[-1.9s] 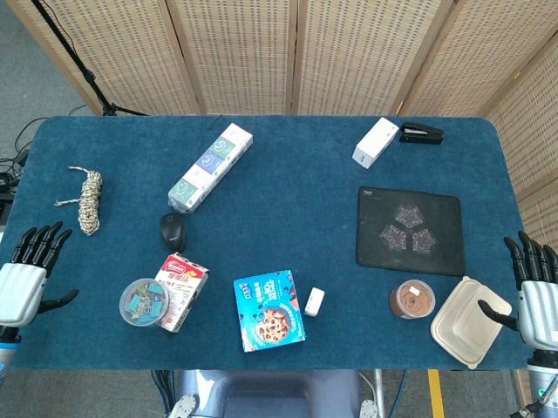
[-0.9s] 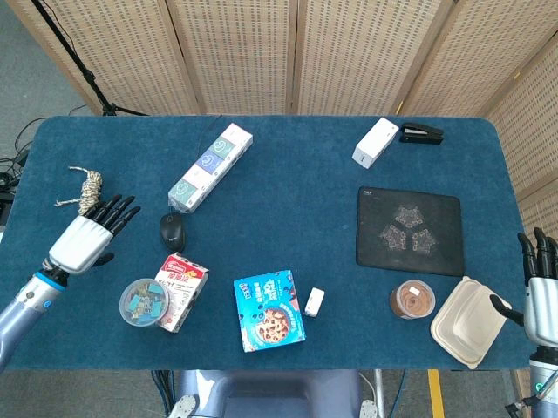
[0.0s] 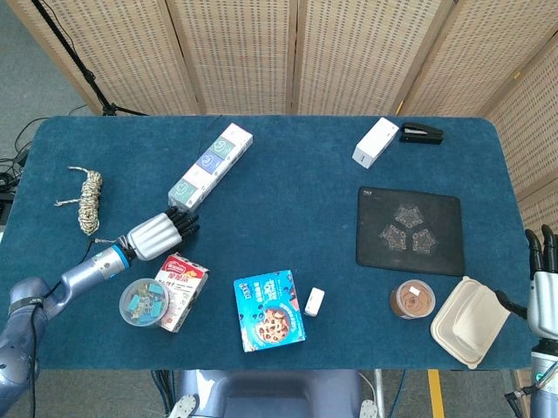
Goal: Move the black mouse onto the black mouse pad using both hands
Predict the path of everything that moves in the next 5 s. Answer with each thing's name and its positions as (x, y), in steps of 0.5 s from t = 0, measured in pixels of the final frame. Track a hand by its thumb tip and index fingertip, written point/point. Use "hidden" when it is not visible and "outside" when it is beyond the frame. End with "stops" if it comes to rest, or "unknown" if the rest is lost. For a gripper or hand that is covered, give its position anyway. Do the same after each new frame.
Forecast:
black wired mouse: (173, 232) (173, 232) (160, 230) (133, 221) (195, 211) (270, 225) (292, 228) stops
left robot hand: (177, 243)/(199, 227) (174, 245)/(191, 234) (164, 246)/(180, 231) (137, 237)/(151, 216) (196, 226)/(212, 212) (270, 243)/(288, 238) (294, 244)/(314, 235) (298, 243)/(325, 226) (298, 237)/(328, 212) (232, 231)/(275, 192) (129, 241)/(138, 177)
right robot hand: (496, 291)/(527, 230) (500, 290)/(532, 229) (498, 291)/(530, 229) (495, 291)/(527, 229) (498, 291)/(532, 229) (500, 292)/(534, 230) (504, 291)/(539, 230) (506, 291)/(541, 230) (506, 292)/(541, 230) (486, 291)/(509, 228) (459, 267)/(473, 202)

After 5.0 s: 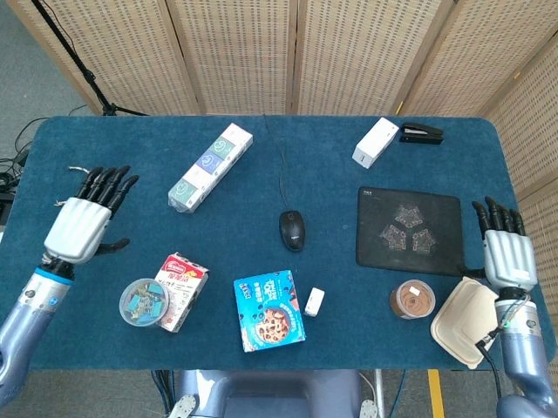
black wired mouse: (292, 230) (292, 230) (292, 230) (292, 230) (292, 230) (298, 224) (307, 216) (308, 216) (307, 215) (313, 204) (355, 192)
left robot hand: (129, 241)/(138, 177) (84, 253)/(70, 187) (70, 259)/(49, 192) (73, 260)/(54, 193) (74, 259)/(54, 192) (74, 260)/(56, 193) (76, 262)/(58, 195) (76, 261)/(59, 194) (75, 259)/(58, 193) (77, 260)/(61, 193) (83, 265)/(70, 199)
right robot hand: (459, 267)/(473, 202) (383, 248)/(391, 187) (316, 241)/(322, 184) (282, 244)/(283, 188) (276, 245)/(275, 189) (289, 240)/(292, 185) (308, 235)/(316, 181) (306, 233)/(312, 188) (302, 230)/(310, 196) (307, 218)/(316, 188) (347, 207)/(361, 178)

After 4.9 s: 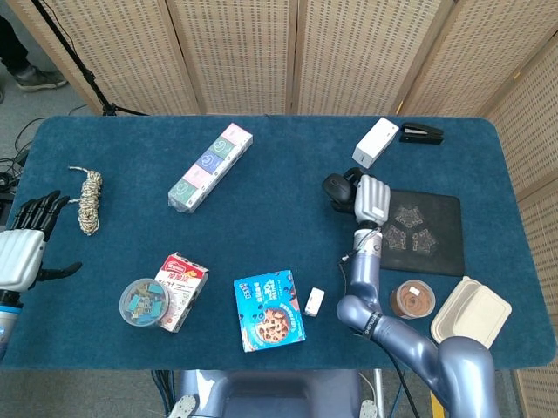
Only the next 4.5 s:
black wired mouse: (340, 190) (415, 203) (414, 219) (407, 223) (402, 226) (403, 227) (406, 223) stops
left robot hand: (82, 264)/(69, 198) (86, 269)/(77, 202) (88, 271)/(80, 204) (87, 275)/(82, 206) (86, 275)/(81, 206) (85, 273)/(79, 204) (84, 273)/(78, 204) (84, 274)/(78, 205) (89, 277)/(84, 209) (97, 280)/(92, 214)
right robot hand: (333, 205)/(346, 174) (402, 218)/(423, 192) (401, 233)/(424, 207) (394, 234)/(418, 210) (389, 236)/(414, 214) (390, 238)/(415, 215) (392, 236)/(421, 207) (390, 232)/(423, 196) (368, 220)/(407, 172) (412, 254)/(425, 192)

